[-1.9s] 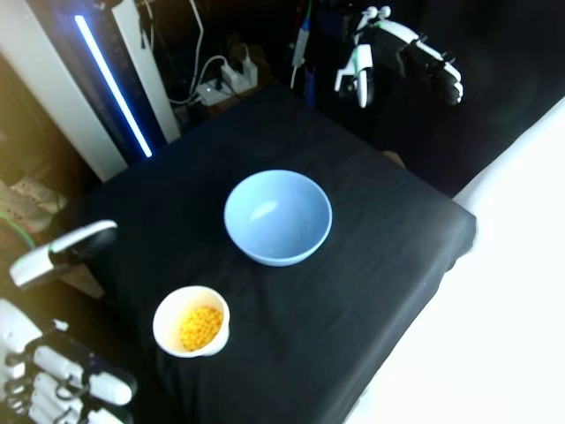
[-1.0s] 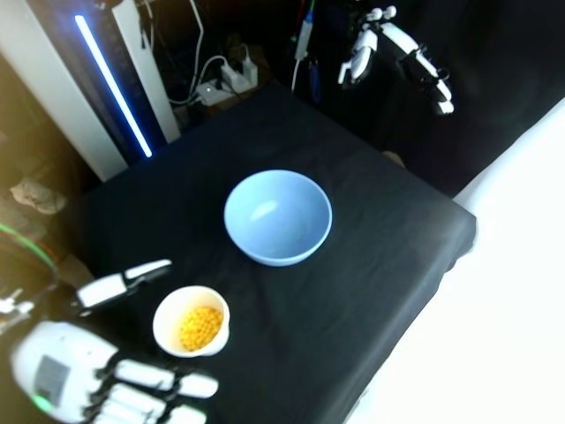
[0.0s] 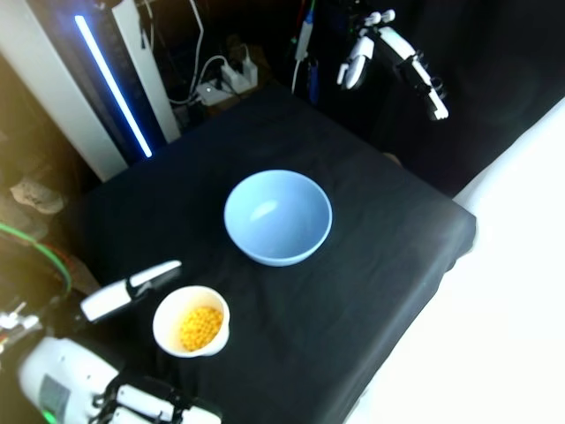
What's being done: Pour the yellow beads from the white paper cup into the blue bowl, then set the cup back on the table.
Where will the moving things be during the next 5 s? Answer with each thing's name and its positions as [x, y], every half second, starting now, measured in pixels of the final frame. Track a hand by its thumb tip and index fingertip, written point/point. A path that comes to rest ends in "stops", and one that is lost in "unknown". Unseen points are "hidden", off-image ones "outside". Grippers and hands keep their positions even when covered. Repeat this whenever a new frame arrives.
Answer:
white paper cup: [192, 322] [190, 327] [190, 324] [191, 322] [191, 321] [191, 315] [187, 308] [188, 298] [206, 284] [223, 269] [233, 269]
yellow beads: [200, 328] [199, 331] [199, 330] [200, 329] [199, 327] [199, 322] [194, 314] [188, 309] hidden hidden hidden
left robot hand: [179, 268]/[220, 419] [181, 282]/[203, 422] [188, 275]/[217, 413] [192, 271]/[228, 397] [195, 272]/[234, 373] [197, 276]/[231, 350] [194, 276]/[224, 331] [189, 264]/[225, 317] [191, 249]/[243, 298] [192, 234]/[261, 280] [203, 233]/[270, 275]
right robot hand: [350, 87]/[441, 117] [350, 88]/[441, 117] [348, 91]/[438, 119] [347, 92]/[436, 121] [347, 93]/[435, 123] [348, 95]/[433, 125] [349, 98]/[432, 126] [349, 100]/[430, 127] [347, 100]/[429, 128] stops

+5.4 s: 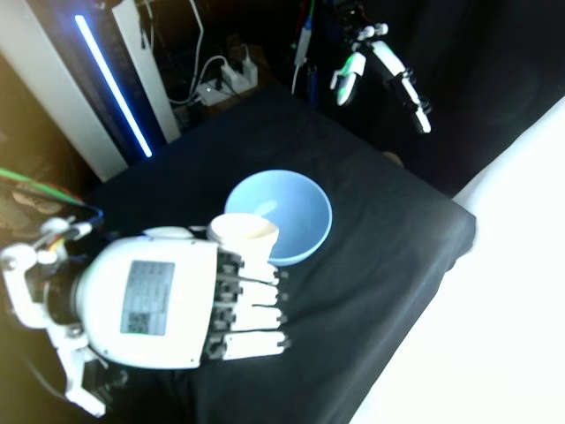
white paper cup: [241, 269] [248, 265] [245, 258] [242, 250] [241, 247] [244, 245] [247, 245] [250, 243] [252, 241] stops
left robot hand: [212, 231]/[277, 270] [216, 231]/[287, 263] [216, 230]/[289, 251] [216, 228]/[290, 239] [216, 229]/[291, 233] [218, 231]/[290, 233] [222, 240]/[287, 239] [225, 248]/[285, 245] [227, 255]/[284, 249] stops
right robot hand: [342, 104]/[425, 132] [341, 106]/[423, 134] [340, 108]/[422, 137] [339, 110]/[420, 139] stops

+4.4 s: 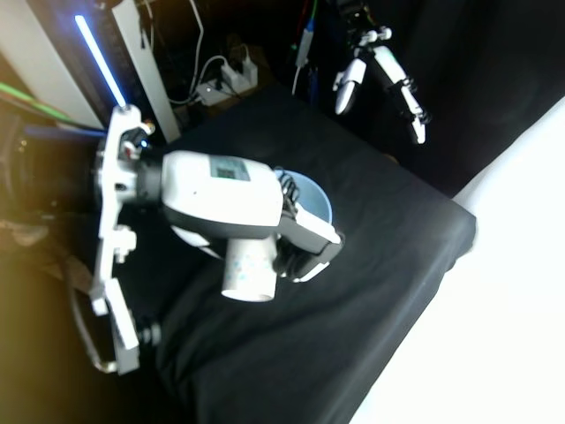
white paper cup: [252, 243] [254, 240] [257, 237] [256, 241] [238, 268] [213, 304] [189, 327] [181, 332] [193, 334] stops
left robot hand: [226, 257]/[284, 251] [229, 256]/[286, 251] [232, 255]/[288, 251] [229, 259]/[286, 255] [212, 258]/[275, 271] [194, 269]/[252, 311] [184, 288]/[224, 351] [187, 292]/[219, 354] [202, 294]/[228, 353] [203, 297]/[227, 355] [198, 300]/[231, 387]

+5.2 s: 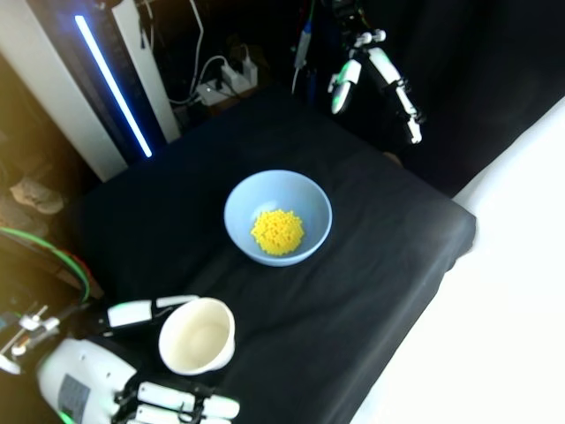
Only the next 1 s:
left robot hand: [198, 300]/[237, 407] [165, 263]/[200, 378] [132, 226]/[162, 349]
right robot hand: [335, 112]/[414, 142] [337, 88]/[426, 121] [339, 63]/[438, 99]

